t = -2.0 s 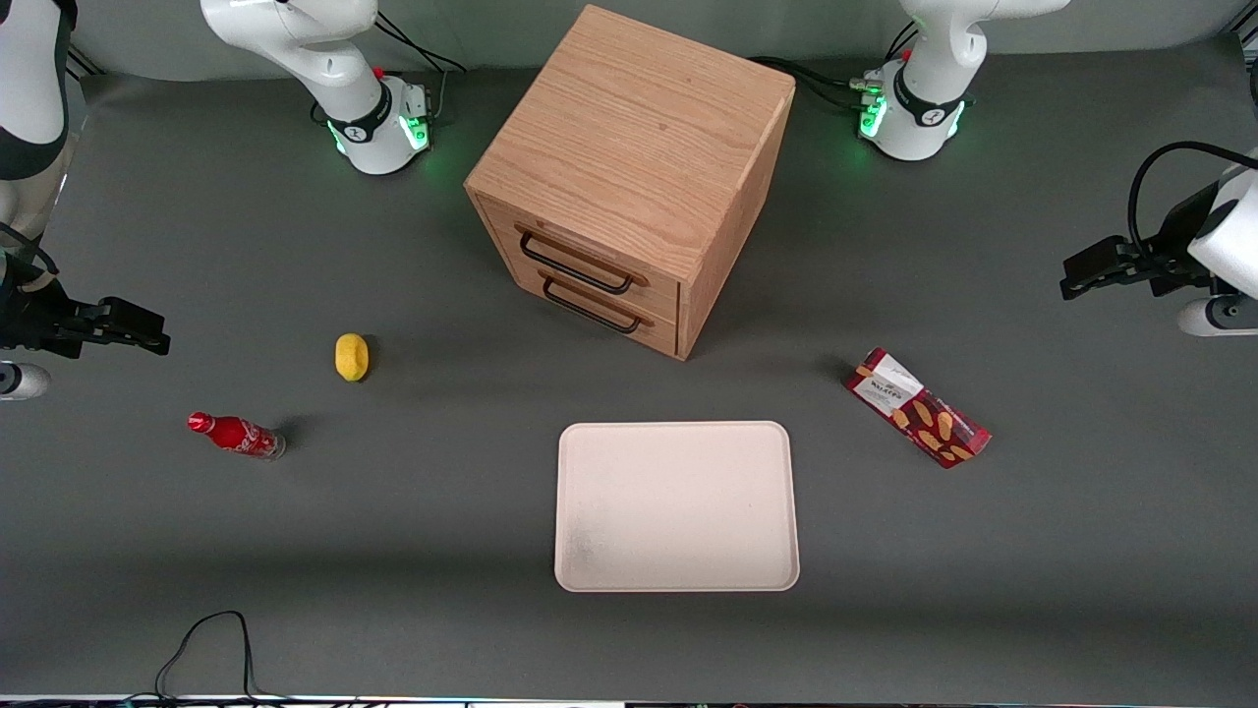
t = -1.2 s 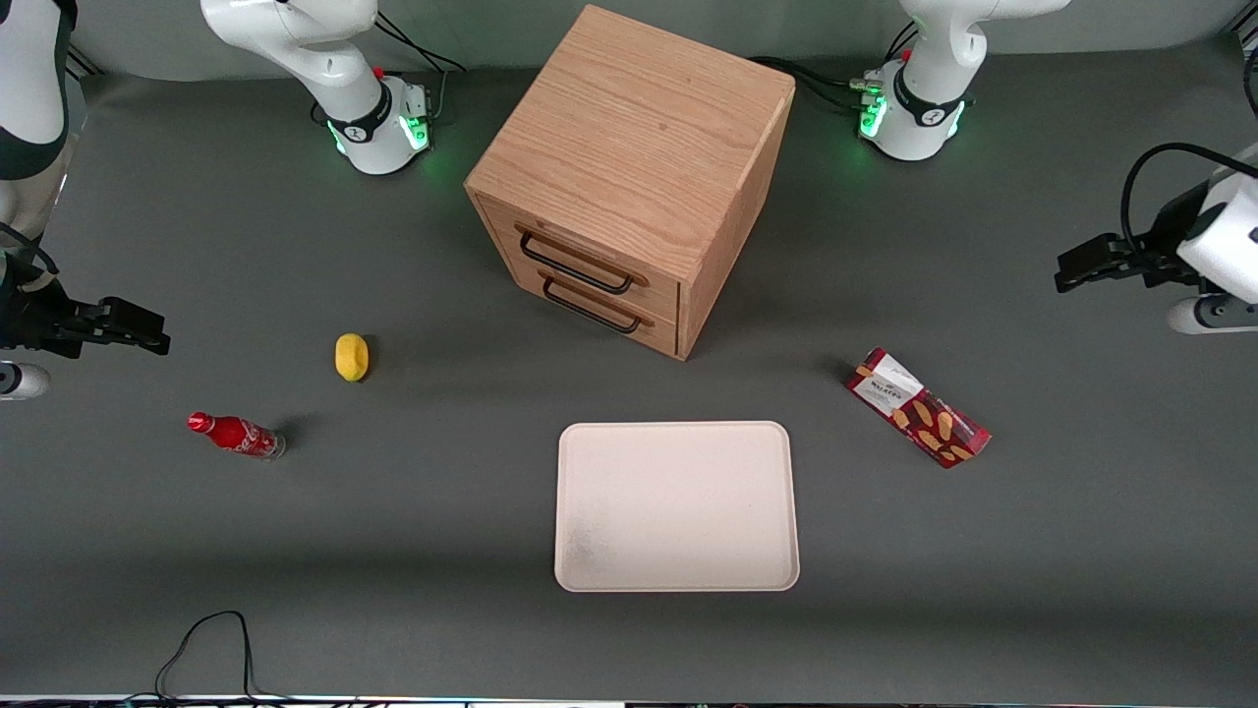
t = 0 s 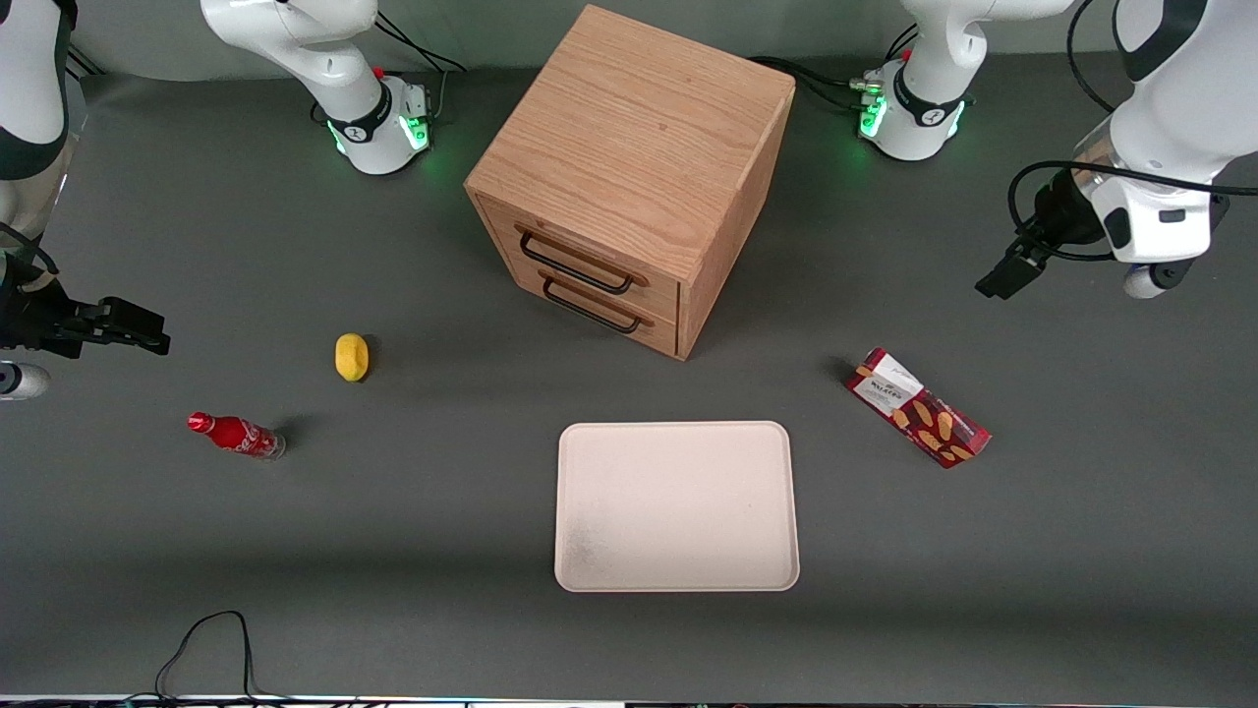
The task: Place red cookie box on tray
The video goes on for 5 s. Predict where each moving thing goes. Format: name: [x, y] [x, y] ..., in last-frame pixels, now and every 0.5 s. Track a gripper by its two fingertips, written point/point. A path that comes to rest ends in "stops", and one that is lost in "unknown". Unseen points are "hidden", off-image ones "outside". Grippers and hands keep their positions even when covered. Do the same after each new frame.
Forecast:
red cookie box: [918, 407] [918, 407] [918, 407] [918, 407] [918, 407] [941, 393] [969, 377] [1007, 354] [1044, 334] [961, 375] [848, 395]
gripper: [982, 290]/[1020, 239] [969, 339]/[994, 287] [939, 397]/[960, 349] [921, 420]/[940, 376] [917, 423]/[933, 387] [923, 407]/[925, 404] [942, 394]/[943, 392] [1014, 353]/[1015, 351] [1063, 329]/[1064, 327] [952, 384]/[954, 383] [842, 402]/[843, 401]

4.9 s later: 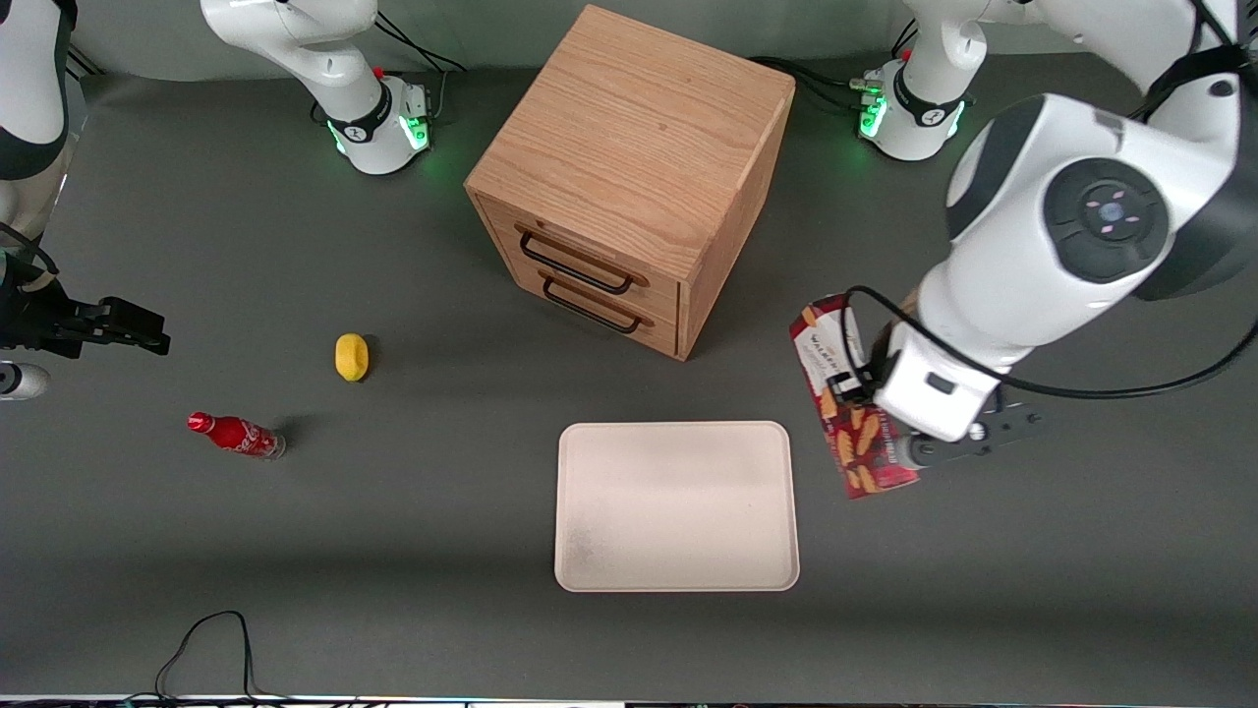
red cookie box: [857, 395] [805, 396] [781, 464] [785, 494] [781, 501] stops
gripper: [854, 402]/[857, 402] [805, 401]/[808, 401] [778, 474]/[780, 474] [786, 503]/[788, 503] [778, 507]/[780, 507] [778, 506]/[780, 506] [769, 509]/[795, 509] [765, 484]/[828, 479] [802, 369]/[882, 362] [941, 320]/[1028, 315] [1026, 316]/[1112, 315]

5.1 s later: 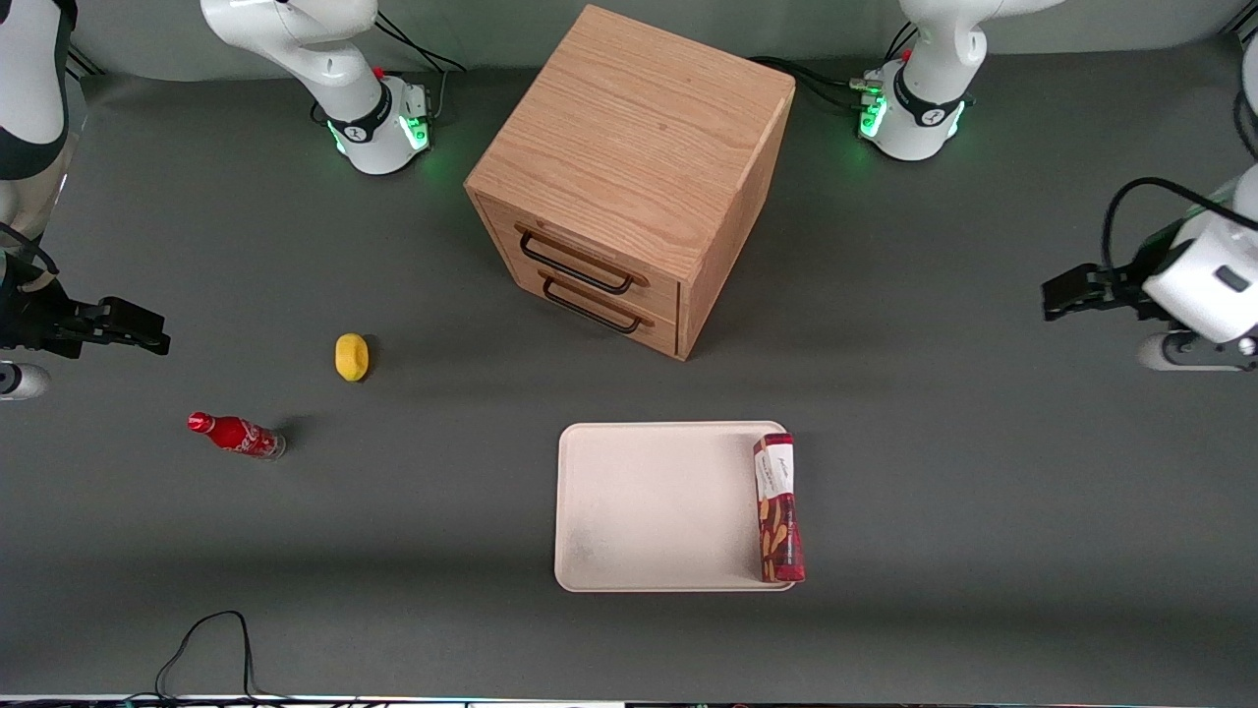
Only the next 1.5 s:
gripper: [1045, 313]/[1132, 313] [1087, 298]/[1174, 297] [1094, 275]/[1183, 275] [1087, 267]/[1172, 266]

